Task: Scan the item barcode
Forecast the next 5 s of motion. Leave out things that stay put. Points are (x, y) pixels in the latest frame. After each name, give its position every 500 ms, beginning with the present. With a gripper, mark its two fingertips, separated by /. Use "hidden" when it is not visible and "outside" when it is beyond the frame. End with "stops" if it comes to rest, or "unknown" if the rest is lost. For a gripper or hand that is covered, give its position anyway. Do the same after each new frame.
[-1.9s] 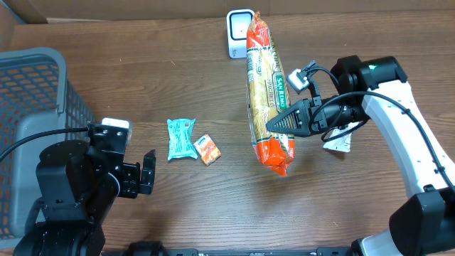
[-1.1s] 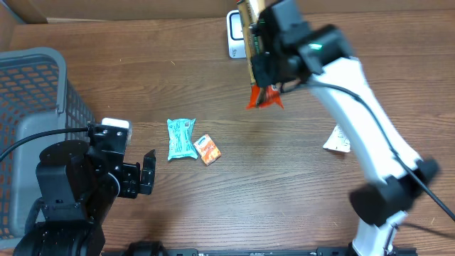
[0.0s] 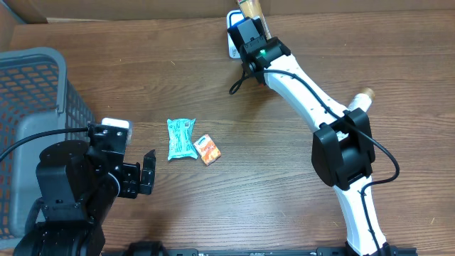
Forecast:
spaghetti pack with orange ends: (258, 33) (259, 43) (259, 43) (264, 51) (324, 53) (350, 82) (343, 109) (344, 115) stops
white tube with gold cap: (350, 122) (350, 122) (350, 122) (350, 122) (350, 122) (350, 122) (357, 126) (363, 129) stops
robot's right gripper: (271, 55)/(275, 53) (274, 63)/(278, 60) (272, 62)/(276, 59) (274, 79)/(278, 77) (331, 78)/(337, 79) (333, 110)/(338, 112) (341, 130)/(347, 132) (334, 108)/(358, 114) (256, 114)/(278, 111) (213, 146)/(229, 139) (212, 153)/(223, 148)

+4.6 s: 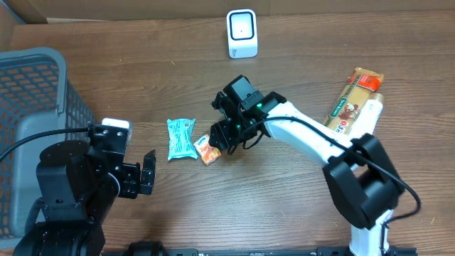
small orange packet: (207, 149) (207, 149) (207, 149) (207, 151) (217, 135) (233, 112) (247, 92) (243, 82) (239, 73) (250, 88) (259, 46)
robot's right gripper: (213, 147)/(228, 140) (213, 153)/(222, 149) (214, 154)/(223, 150) (217, 153)/(217, 153) (225, 141)/(225, 141) (236, 116)/(236, 116) (269, 92)/(269, 92) (267, 86)/(267, 86) (250, 64)/(250, 64) (249, 94)/(249, 94) (283, 52)/(283, 52)

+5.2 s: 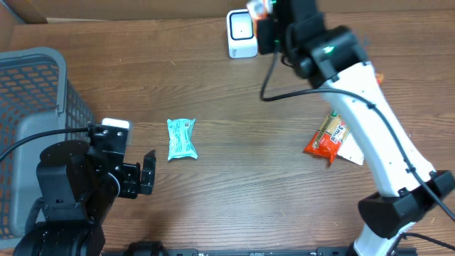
small orange packet: (260, 10) hidden hidden hidden hidden (274, 59) (322, 105) (342, 125) (346, 129) stops
robot's right gripper: (272, 21)/(272, 21) (264, 16)/(264, 16) (257, 24)/(257, 24) (257, 26)/(257, 26) (260, 29)/(260, 29) (292, 72)/(292, 72) (334, 119)/(334, 119) (348, 132)/(360, 137) (341, 124)/(362, 132) (290, 104)/(312, 106) (202, 123)/(223, 117)

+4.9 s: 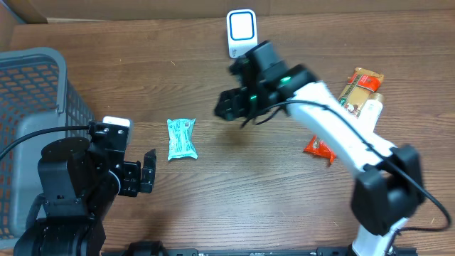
teal packet: (182, 139) (182, 139) (182, 139) (183, 142) (202, 139) (221, 135) (221, 135) (221, 135) (229, 136) stops
robot's right gripper: (217, 117)/(238, 111) (185, 145)/(205, 139) (188, 151)/(200, 148) (194, 160)/(194, 160) (236, 151)/(246, 148) (241, 110)/(253, 106) (216, 129)/(216, 129) (216, 132)/(217, 131) (224, 110)/(240, 106) (256, 121)/(277, 116) (241, 130)/(257, 128)

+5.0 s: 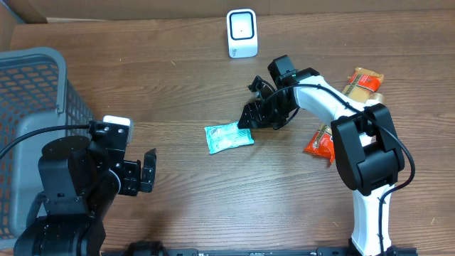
teal packet: (229, 136) (226, 138) (246, 124) (279, 92) hidden hidden hidden (264, 1) hidden hidden hidden
robot's right gripper: (241, 130)/(257, 128) (236, 141)/(237, 141) (259, 124)/(259, 124) (296, 100)/(296, 100) (299, 104)/(299, 104) (303, 77)/(303, 77) (280, 9)/(280, 9) (265, 4)/(265, 4) outside outside outside

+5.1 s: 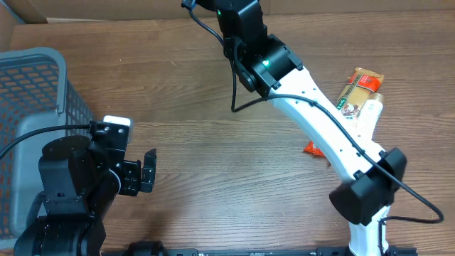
teal packet: hidden hidden (250, 4) hidden (289, 50) (377, 89) (366, 114) (363, 119) stops
robot's right gripper: outside outside (251, 4)/(251, 4) (254, 31)/(254, 31) (307, 52)/(307, 52) (394, 98)/(394, 98) (373, 117)/(386, 126) (371, 108)/(398, 124) (328, 115)/(367, 116) (322, 117)/(360, 116) (322, 117)/(360, 115)

